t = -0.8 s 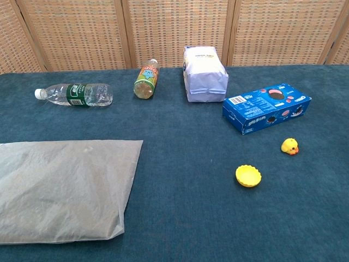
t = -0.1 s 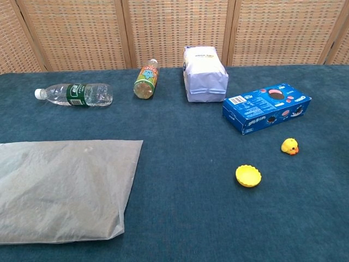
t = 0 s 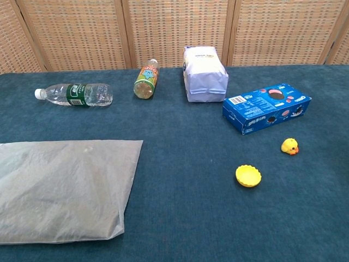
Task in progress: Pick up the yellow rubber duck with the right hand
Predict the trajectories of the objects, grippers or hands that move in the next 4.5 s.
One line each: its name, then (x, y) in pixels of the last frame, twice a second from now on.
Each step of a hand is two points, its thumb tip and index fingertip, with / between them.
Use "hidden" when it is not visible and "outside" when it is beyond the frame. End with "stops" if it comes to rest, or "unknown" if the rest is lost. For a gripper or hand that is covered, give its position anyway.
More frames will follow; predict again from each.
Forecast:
yellow rubber duck: (290, 146) (290, 146) (290, 146) (290, 146) (292, 145) (283, 131) (258, 147) (249, 164) (248, 168) (248, 173)
five-fingered robot hand: outside (315, 141)/(303, 115) (296, 147)/(287, 126) (292, 154)/(286, 136) (293, 152)/(289, 137) (284, 140)/(280, 122) (261, 157)/(253, 139) (252, 174)/(243, 156) (252, 177)/(242, 160) (258, 170)/(238, 142)

